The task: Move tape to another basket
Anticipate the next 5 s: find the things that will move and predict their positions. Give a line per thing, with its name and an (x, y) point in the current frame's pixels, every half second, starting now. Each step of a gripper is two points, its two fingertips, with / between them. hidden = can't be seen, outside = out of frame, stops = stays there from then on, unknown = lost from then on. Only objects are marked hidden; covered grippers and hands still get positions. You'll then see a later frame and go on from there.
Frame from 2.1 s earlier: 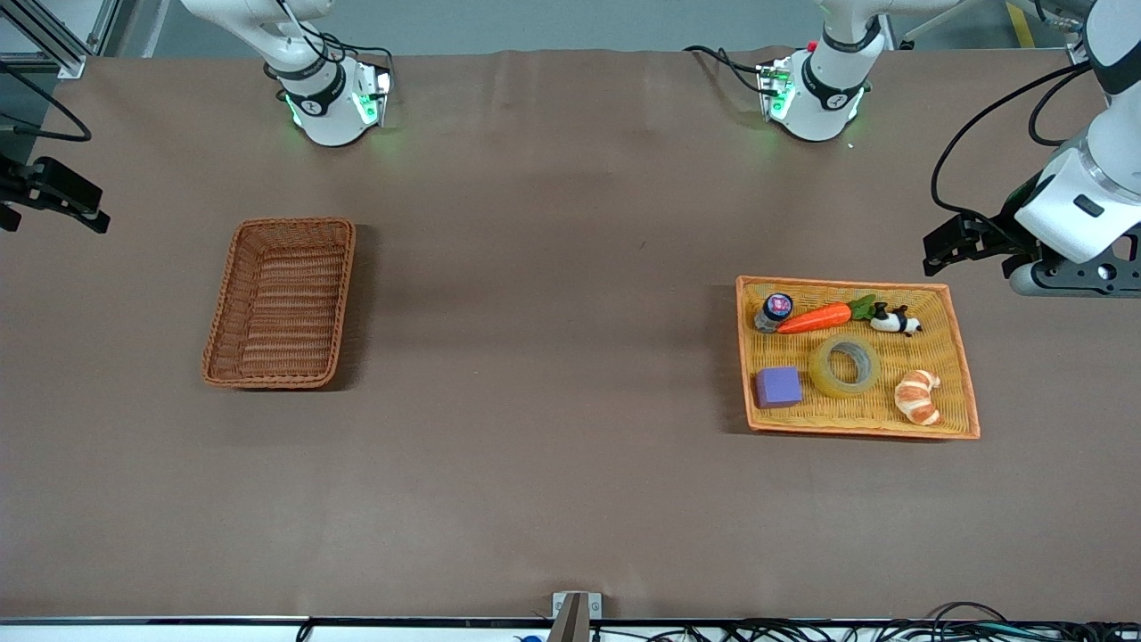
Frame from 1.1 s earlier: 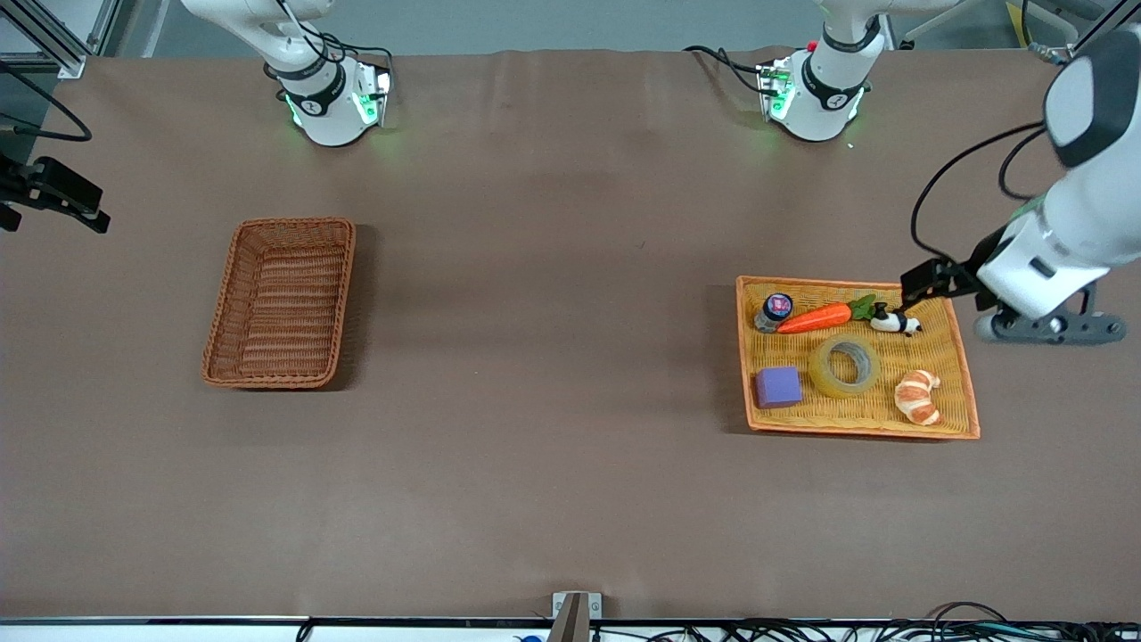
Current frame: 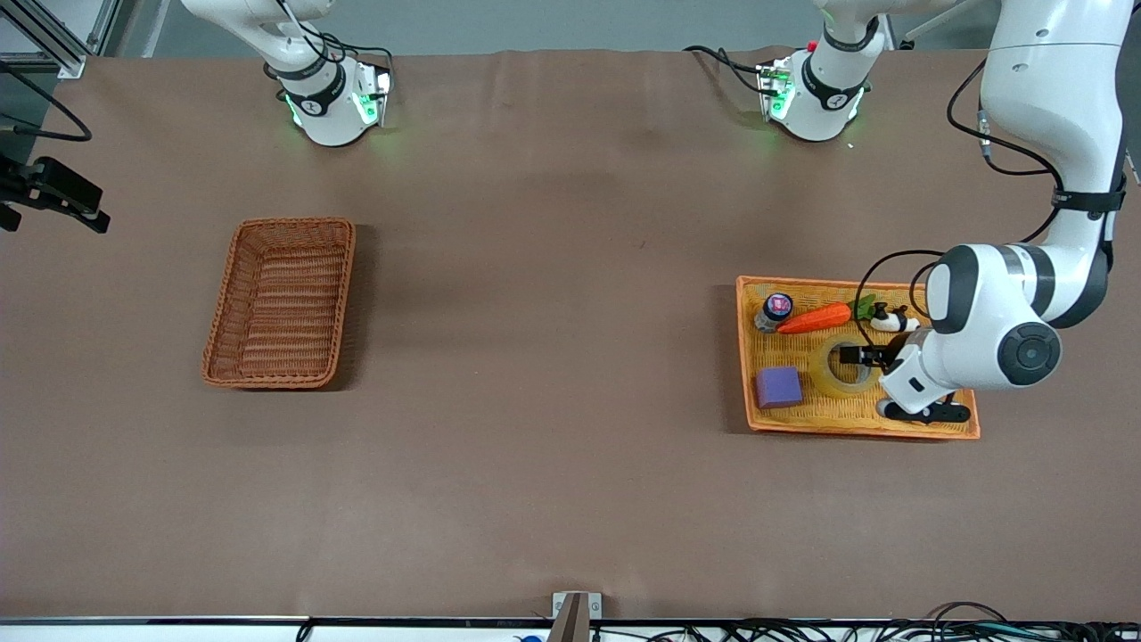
yellow tape roll: (843, 366) (843, 366) (843, 366) (846, 367) (857, 368) (803, 341) (644, 325) (552, 328) (511, 342) (490, 336) (481, 334)
robot's left gripper: (846, 357)/(896, 359) (843, 356)/(890, 356) (839, 358)/(880, 358) (857, 364)/(870, 365) (885, 372)/(896, 373) (826, 347)/(839, 350) (666, 330)/(678, 332) (553, 336)/(564, 336) (525, 346)/(536, 346) (504, 335)/(515, 335) (497, 327)/(507, 327)
robot's right gripper: (20, 223)/(102, 226) (21, 223)/(102, 226) (21, 223)/(102, 226) (20, 223)/(102, 226) (20, 223)/(102, 226) (21, 226)/(102, 229) (20, 227)/(102, 229) (23, 227)/(104, 230) (29, 222)/(110, 225) (31, 219)/(110, 221) (40, 238)/(119, 239)

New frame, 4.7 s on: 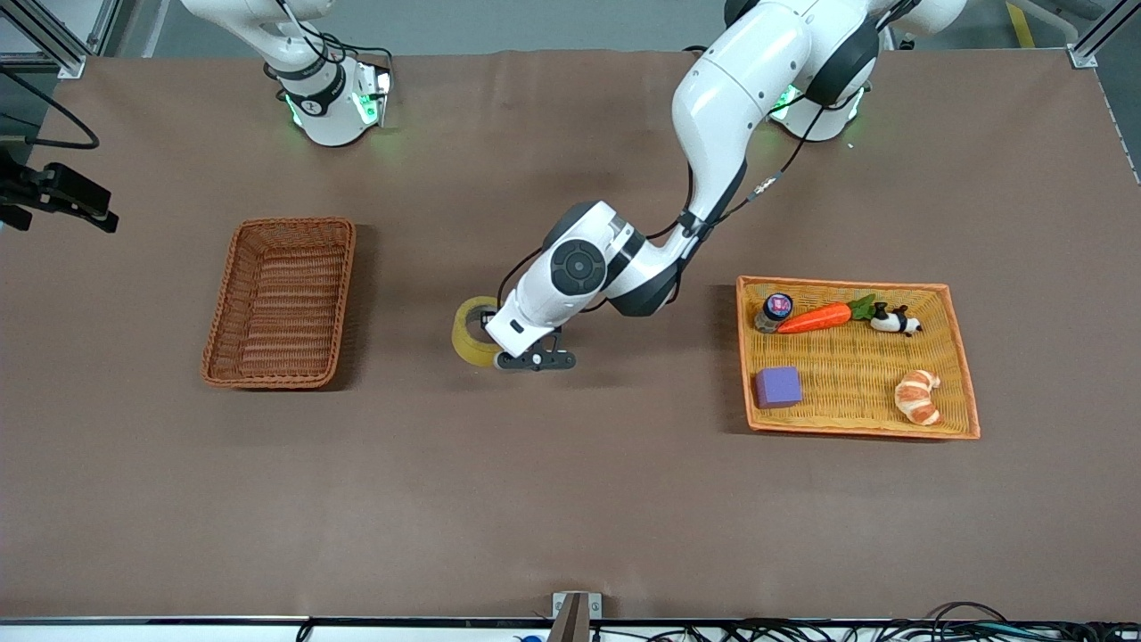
yellow tape roll: (483, 332) (480, 335) (496, 334) (499, 333) (499, 333) (499, 333) (499, 333) (499, 333) (460, 337) (400, 338) (294, 306)
robot's left gripper: (500, 331)/(511, 331) (496, 333)/(509, 333) (479, 339)/(522, 340) (592, 359)/(648, 352) (799, 363)/(867, 353) (901, 319)/(971, 320) (919, 283)/(990, 287) (908, 265)/(977, 268) (913, 265)/(982, 267) (911, 267)/(980, 266) (924, 276)/(993, 274)
robot's right gripper: (32, 223)/(111, 225) (69, 254)/(145, 253) (106, 265)/(178, 261) (295, 317)/(356, 317) (428, 321)/(478, 325) (448, 331)/(495, 335) (456, 336)/(499, 338) (467, 341)/(484, 342) (461, 347)/(472, 349) (360, 344)/(373, 345) (239, 317)/(252, 315)

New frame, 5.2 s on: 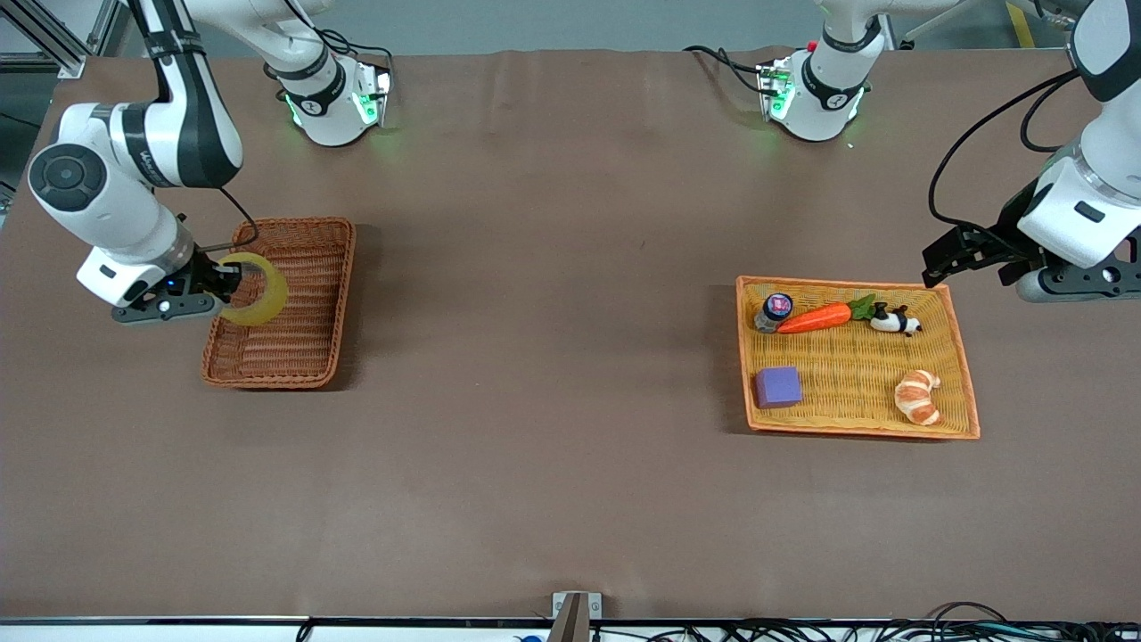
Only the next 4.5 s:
yellow tape roll: (251, 289) (279, 286) (291, 299) stops
robot's left gripper: (928, 282)/(998, 280) (924, 289)/(993, 286) (918, 289)/(986, 287) (918, 291)/(987, 289) (919, 295)/(988, 293) (920, 295)/(989, 293) (921, 296)/(989, 294) (917, 298)/(986, 297) (916, 303)/(985, 302) (913, 317)/(983, 317)
robot's right gripper: (211, 300)/(225, 298) (244, 296)/(256, 294) (257, 309)/(268, 307) (239, 315)/(266, 311) (156, 305)/(216, 302) (48, 250)/(126, 251) (9, 222)/(92, 225) (24, 228)/(103, 230) stops

